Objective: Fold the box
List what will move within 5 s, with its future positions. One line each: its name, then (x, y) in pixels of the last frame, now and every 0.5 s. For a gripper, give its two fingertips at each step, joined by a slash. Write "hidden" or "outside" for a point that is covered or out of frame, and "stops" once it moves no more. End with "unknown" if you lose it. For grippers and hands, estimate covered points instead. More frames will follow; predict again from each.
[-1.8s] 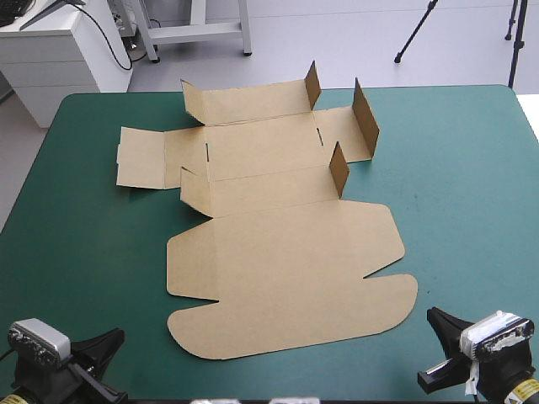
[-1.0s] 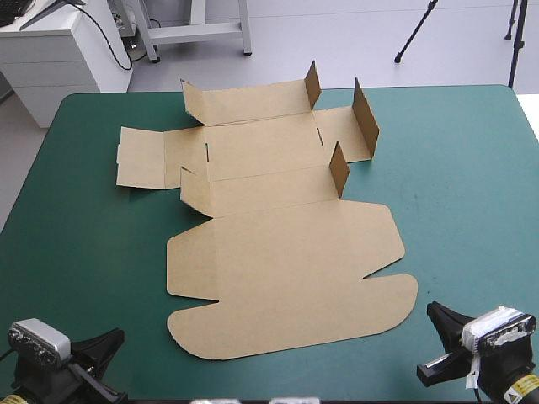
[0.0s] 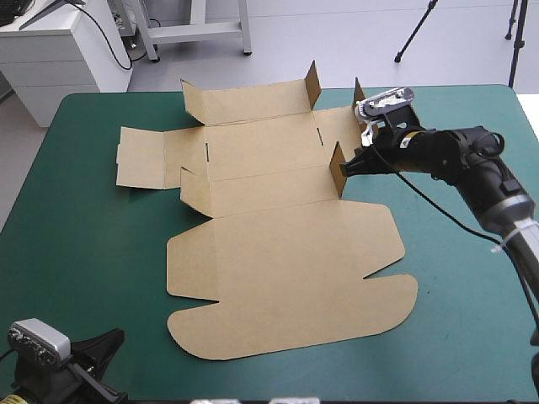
brown cardboard box: (275, 221) (275, 221) (275, 221) (275, 221) (277, 233) (272, 244) (258, 252) (246, 259) (248, 262) (253, 260) (257, 258)
right gripper: (355, 153)/(358, 149) (336, 140)/(354, 142) (329, 170)/(350, 164) (338, 172)/(343, 171) (335, 172)/(339, 170) (323, 171)/(327, 169) (301, 173)/(304, 170) (281, 178)/(285, 174) (276, 178)/(277, 173) stops

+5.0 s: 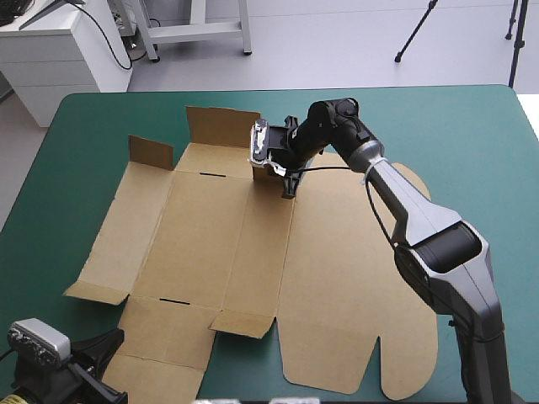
left gripper: (120, 330)/(123, 335) (120, 330)/(123, 335) (120, 330)/(123, 335) (120, 330)/(123, 335) (120, 330)/(123, 335) (120, 326)/(123, 332) (124, 323)/(128, 329) (138, 271)/(140, 277) (153, 227)/(153, 232) (165, 224)/(166, 229) (154, 216)/(154, 223)
right gripper: (274, 175)/(275, 171) (272, 186)/(277, 173) (293, 159)/(302, 142) (343, 127)/(356, 107) (386, 143)/(401, 124) (410, 198)/(421, 186) (429, 254)/(434, 249) (431, 269)/(436, 264) stops

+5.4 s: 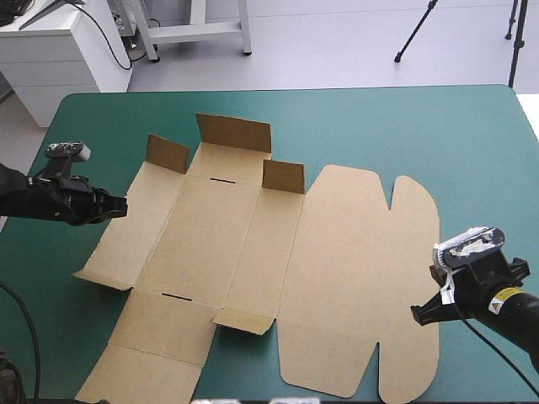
brown cardboard box: (259, 260) (259, 260) (259, 260) (260, 260) (263, 260) (269, 260) (275, 261) (281, 259) (289, 257) (296, 254) (327, 253)
left gripper: (125, 201)/(125, 212) (105, 207)/(87, 220) (113, 225)/(88, 240) (131, 235)/(106, 244) (139, 243)/(124, 246) (141, 244)/(137, 248) (150, 245)/(146, 248) (164, 226)/(161, 228) (183, 193)/(180, 192) (201, 160)/(199, 157) (240, 146)/(240, 143)
right gripper: (430, 270)/(435, 266) (428, 268)/(432, 262) (424, 265)/(428, 260) (421, 263)/(425, 258) (420, 262)/(424, 257) (419, 262)/(423, 257) (418, 261)/(422, 256) (418, 261)/(422, 256) (417, 260)/(422, 255) (417, 259)/(422, 254) (422, 244)/(428, 239)

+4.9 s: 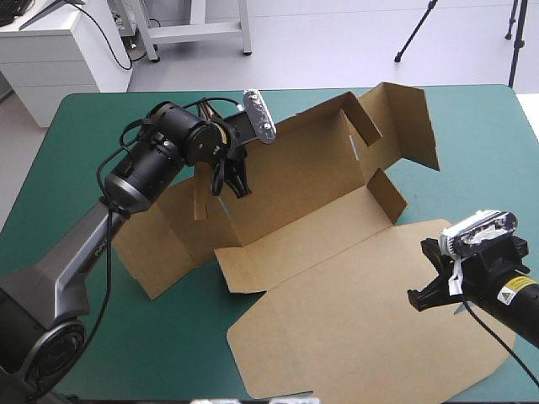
brown cardboard box: (327, 252) (326, 255) (315, 263) (304, 269) (293, 275) (286, 279) (286, 279) (286, 279) (284, 280) (282, 280) (279, 280)
left gripper: (237, 146)/(236, 142) (261, 148)/(261, 145) (263, 148)/(263, 145) (258, 158)/(257, 155) (252, 168)/(251, 164) (248, 176)/(247, 172) stops
right gripper: (422, 244)/(427, 239) (425, 242)/(430, 237) (428, 234)/(433, 229) (425, 208)/(429, 203) (422, 183)/(426, 177) (417, 160)/(422, 155) (409, 148)/(414, 145) (401, 136)/(405, 134) (396, 150)/(400, 148) (391, 169)/(395, 167) (386, 182)/(390, 179)

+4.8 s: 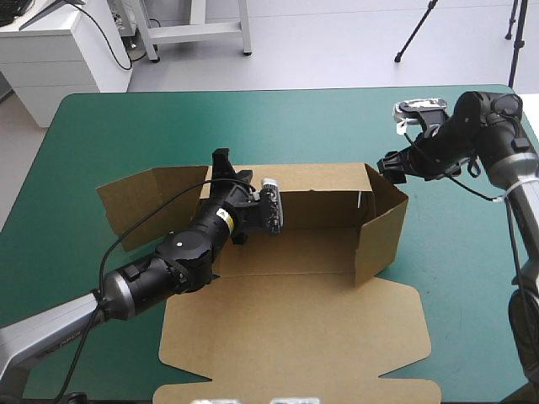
left gripper: (248, 176)/(247, 172) (247, 176)/(246, 172) (246, 175)/(245, 171) (245, 175)/(244, 171) (245, 175)/(244, 171) (243, 175)/(243, 171) (243, 176)/(243, 172) (239, 177)/(238, 173) (247, 193)/(246, 174) (259, 210)/(260, 171) (257, 212)/(254, 169)
right gripper: (388, 179)/(392, 178) (382, 189)/(385, 185) (372, 221)/(374, 216) (361, 234)/(364, 229) (340, 237)/(343, 232) (338, 234)/(340, 229) (340, 229)/(345, 224) (347, 220)/(358, 215) (349, 213)/(357, 210) (350, 209)/(355, 207) (351, 209)/(356, 206)

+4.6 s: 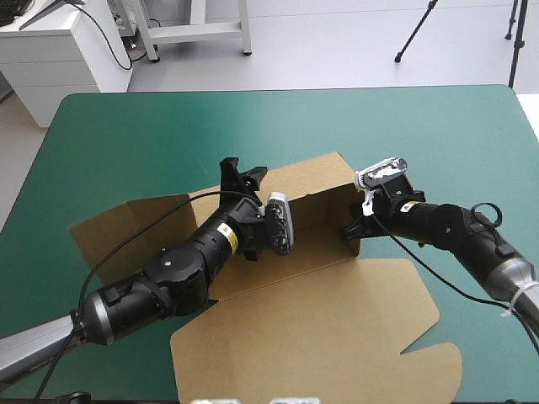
brown cardboard box: (279, 279) (279, 278) (279, 278) (280, 278) (281, 278) (290, 279) (298, 273) (300, 270) stops
left gripper: (262, 214)/(264, 169) (255, 211)/(250, 169) (248, 209)/(236, 168) (212, 186)/(203, 155) (138, 145)/(142, 134) (109, 157)/(110, 151) (109, 157)/(110, 151) (109, 156)/(110, 150) stops
right gripper: (350, 209)/(355, 206) (351, 208)/(356, 206) (352, 208)/(357, 206) (353, 208)/(358, 205) (354, 208)/(359, 206) (362, 206)/(367, 204) (371, 194)/(376, 192) (363, 182)/(368, 180) (355, 175)/(363, 173) (347, 178)/(364, 173) (341, 174)/(357, 170)

